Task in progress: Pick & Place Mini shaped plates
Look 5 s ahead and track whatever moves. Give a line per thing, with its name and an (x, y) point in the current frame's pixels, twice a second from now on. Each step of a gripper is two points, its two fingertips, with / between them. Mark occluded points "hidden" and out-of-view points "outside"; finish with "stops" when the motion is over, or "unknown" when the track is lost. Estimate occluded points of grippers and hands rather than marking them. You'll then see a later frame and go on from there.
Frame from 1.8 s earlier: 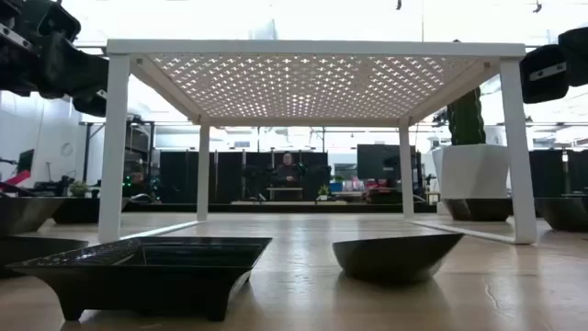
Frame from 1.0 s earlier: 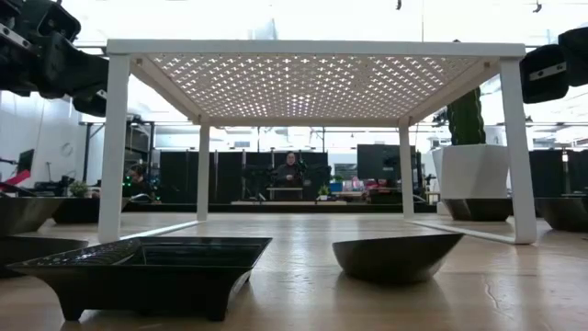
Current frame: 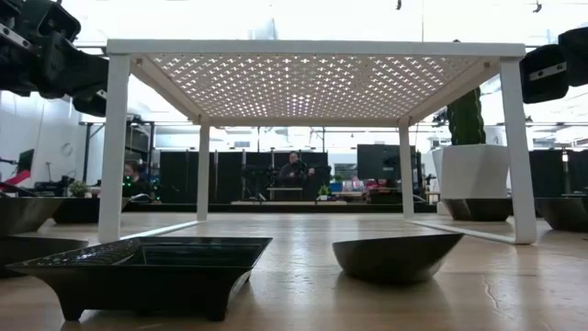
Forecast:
robot's right gripper: (568, 38)/(567, 38) (566, 25)/(566, 25) (532, 24)/(532, 25) (491, 66)/(490, 67) (481, 48)/(476, 58) (488, 98)/(486, 100) outside/(576, 124) outside outside outside outside

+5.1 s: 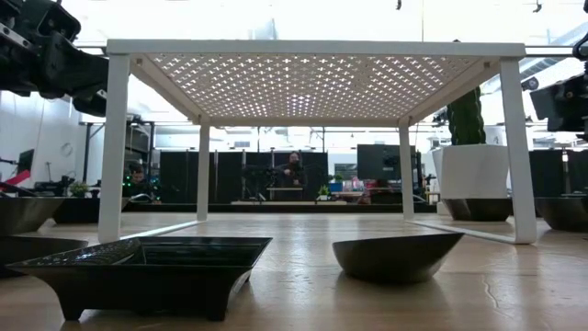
black faceted mini dish: (573, 213) (582, 212) (579, 187) (559, 142) (539, 106) (516, 90) (483, 77) (449, 63) (423, 57) (412, 64) (400, 71)
robot's right gripper: outside outside outside (582, 120)/(582, 120) (550, 84)/(550, 84) (526, 74)/(526, 74) (486, 46)/(486, 46) (446, 43)/(446, 43) (421, 48)/(421, 48) (410, 56)/(410, 56) (406, 58)/(406, 58)

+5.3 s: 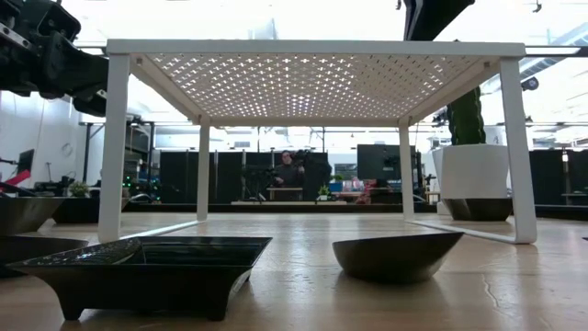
robot's right gripper: (407, 60)/(407, 60) (406, 61)/(406, 61) (403, 60)/(403, 60) (404, 59)/(399, 58) (408, 39)/(403, 39) (438, 27)/(433, 26) (460, 31)/(455, 30) (481, 47)/(477, 46) (507, 83)/(502, 80) (515, 124)/(509, 119) (509, 152)/(502, 147)

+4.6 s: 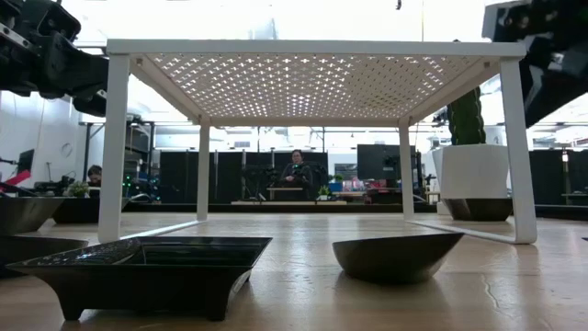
robot's right gripper: (517, 129)/(510, 123) (508, 156)/(502, 151) (502, 170)/(497, 167) (504, 175)/(499, 172) (519, 173)/(522, 172) (510, 171)/(506, 168) (482, 136)/(479, 135) (472, 129)/(469, 128) (488, 157)/(478, 155) (505, 166)/(494, 165) (481, 144)/(477, 144)

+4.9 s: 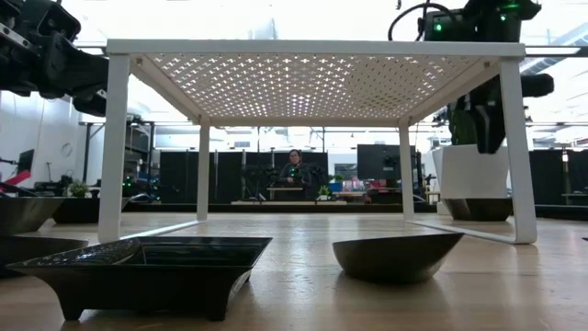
black faceted mini dish: (478, 210) (478, 210) (478, 210) (477, 210) (476, 210) (476, 203) (480, 172) (457, 129) (434, 87) (409, 49) (380, 30)
robot's right gripper: (488, 152)/(482, 152) (483, 140)/(491, 143) (503, 175)/(515, 175) (504, 195)/(512, 195) (497, 202)/(503, 202) (498, 196)/(498, 196) (504, 155)/(504, 155) (496, 109)/(496, 109) (463, 66)/(463, 66) (428, 54)/(428, 54) (412, 39)/(412, 39)

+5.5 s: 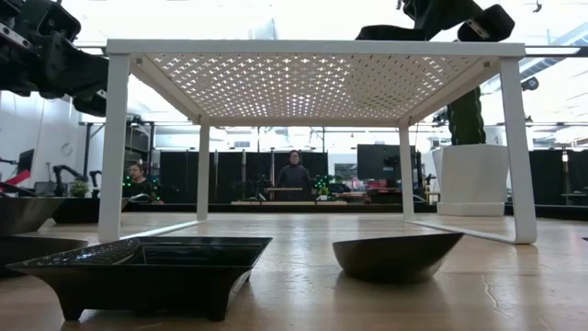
black faceted mini dish: (390, 47) (389, 54) (386, 62) (382, 70) stops
robot's left gripper: (127, 78)/(127, 78) (127, 78)/(127, 78) (127, 78)/(127, 78) (127, 78)/(127, 78) (127, 78)/(127, 78) (127, 78)/(127, 78) (127, 78)/(127, 78) (127, 78)/(127, 78) (127, 77)/(127, 77) (131, 47)/(131, 47) (139, 68)/(139, 66)
robot's right gripper: (415, 48)/(415, 48) (411, 55)/(412, 55) (409, 56)/(411, 57) (404, 34)/(416, 47) (415, 12)/(424, 26) outside outside outside (483, 37)/(483, 37) (483, 68)/(483, 68) (481, 98)/(481, 98)

